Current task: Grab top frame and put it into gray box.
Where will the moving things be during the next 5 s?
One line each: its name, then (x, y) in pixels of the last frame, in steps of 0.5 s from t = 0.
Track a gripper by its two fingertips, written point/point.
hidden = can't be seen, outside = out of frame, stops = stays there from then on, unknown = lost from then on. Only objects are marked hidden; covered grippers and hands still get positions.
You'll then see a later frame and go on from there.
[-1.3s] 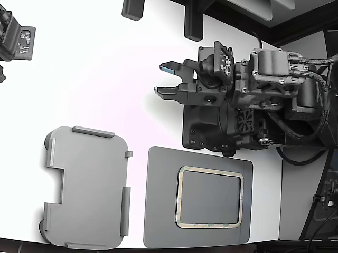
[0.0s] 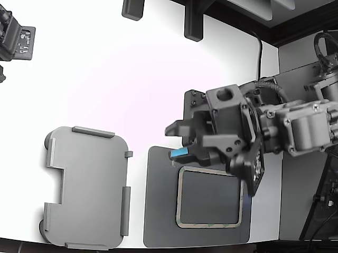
black robot gripper: (170, 155)/(165, 132) (186, 175)/(184, 166) (203, 194)/(203, 200) (220, 214)/(221, 234) (221, 215)/(222, 235) (223, 216)/(223, 235) (224, 218)/(223, 236) (222, 216)/(221, 233) (222, 215)/(221, 231) (222, 218)/(221, 231) (222, 221)/(221, 231)

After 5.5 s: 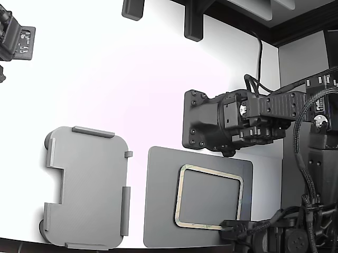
beige rectangular frame: (210, 199) (219, 210) (203, 242) (152, 233) (110, 217) (91, 200) (91, 193) (91, 190) stops
black robot gripper: (220, 225)/(219, 231) (220, 244)/(220, 249) (187, 234)/(185, 231) (159, 200)/(156, 202) (133, 179)/(131, 183) (120, 176)/(119, 180) (120, 172)/(119, 176) (122, 168)/(120, 172) stops

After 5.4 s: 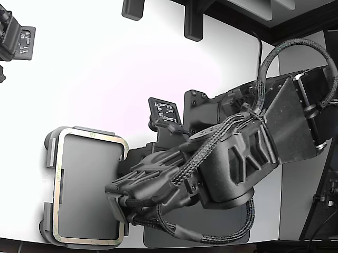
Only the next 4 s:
black robot gripper: (120, 164)/(118, 169) (119, 165)/(117, 169) (119, 165)/(117, 170) (120, 154)/(116, 162) (123, 138)/(114, 147) (125, 121)/(112, 131) (135, 101)/(122, 116) (150, 80)/(141, 99) (162, 63)/(156, 86)

